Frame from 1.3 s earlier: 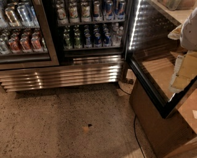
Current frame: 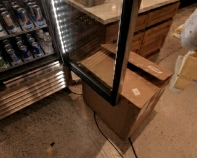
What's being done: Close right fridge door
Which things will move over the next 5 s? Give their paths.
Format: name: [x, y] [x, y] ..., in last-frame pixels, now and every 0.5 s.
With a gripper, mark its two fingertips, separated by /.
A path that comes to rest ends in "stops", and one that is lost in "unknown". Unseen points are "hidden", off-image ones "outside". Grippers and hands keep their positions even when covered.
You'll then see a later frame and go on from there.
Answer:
steel-framed glass fridge door: [99, 44] [101, 48] stops
robot gripper: [173, 34]/[173, 90] [170, 35]/[172, 91] [167, 39]/[170, 88] [165, 48]/[166, 82] [161, 63]/[161, 70] [162, 64]/[163, 67] [160, 68]/[161, 70] [155, 73]/[157, 76] [153, 77]/[154, 80] [151, 81]/[152, 84] [151, 81]/[152, 85]

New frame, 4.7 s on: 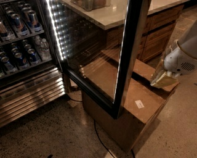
steel-framed glass fridge door: [102, 49] [102, 49] [102, 49] [102, 50] [103, 52] [105, 53] [119, 55] [139, 55] [153, 60] [154, 57] [152, 57]
robot gripper: [150, 82]/[152, 85] [151, 81]/[153, 84] [151, 81]/[153, 84] [151, 79]/[153, 82] [152, 72]/[153, 75] [153, 65]/[154, 69] [153, 64]/[155, 67] [153, 64]/[155, 67] stops

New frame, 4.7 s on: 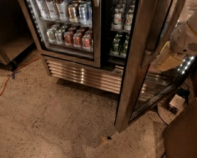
steel-framed glass fridge door: [154, 56] [151, 57] [148, 57] [147, 60] [148, 61] [147, 62] [147, 63] [147, 63] [146, 58] [145, 53] [145, 52]

